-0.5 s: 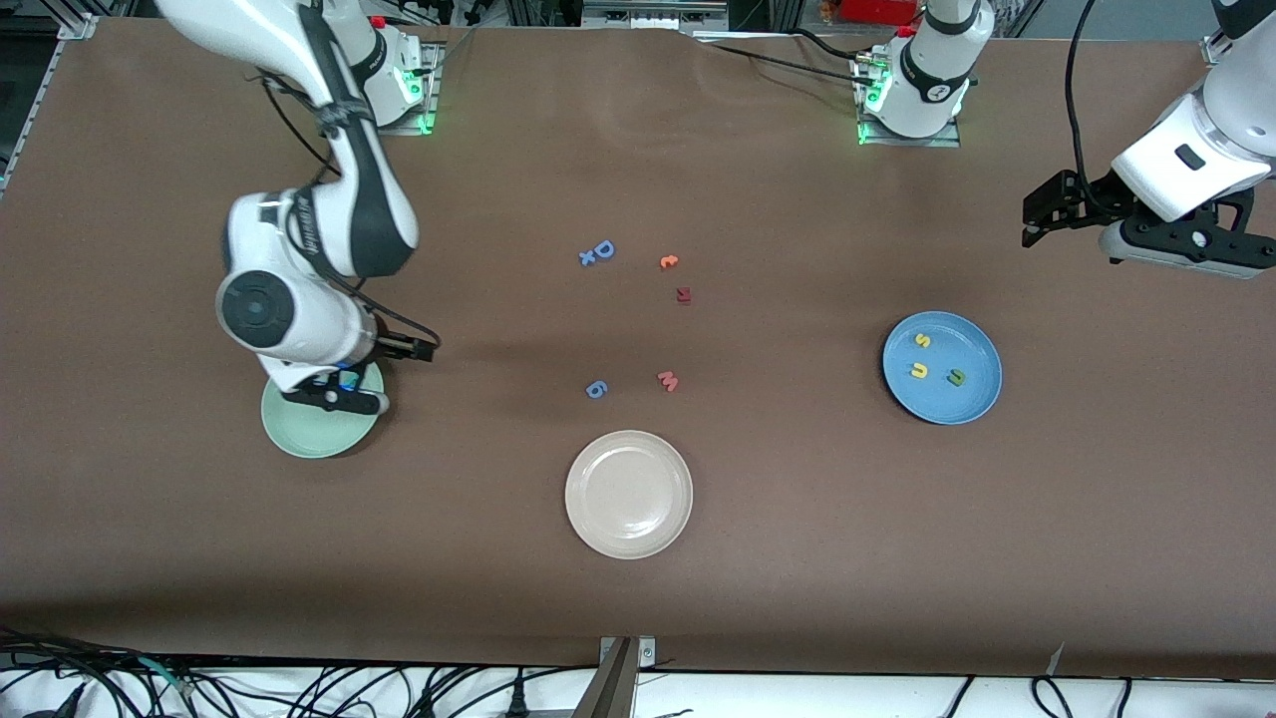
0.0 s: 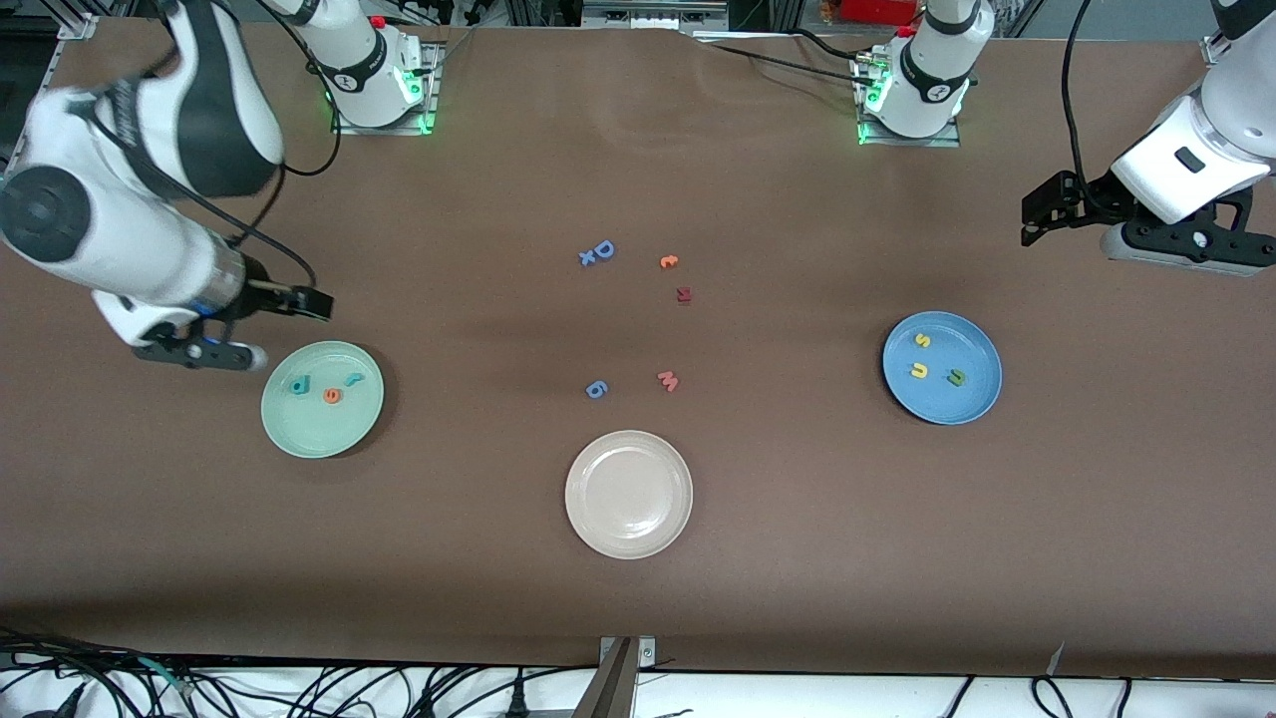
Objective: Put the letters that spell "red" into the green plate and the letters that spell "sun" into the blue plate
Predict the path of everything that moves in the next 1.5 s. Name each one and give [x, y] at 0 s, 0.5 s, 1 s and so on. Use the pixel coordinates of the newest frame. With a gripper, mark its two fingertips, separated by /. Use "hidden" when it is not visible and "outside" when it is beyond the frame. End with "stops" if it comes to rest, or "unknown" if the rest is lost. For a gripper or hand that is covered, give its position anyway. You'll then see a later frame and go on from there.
robot's right gripper: [260, 307]/[325, 315] [192, 238]/[264, 244] [157, 210]/[231, 218] [143, 219]/[216, 227]

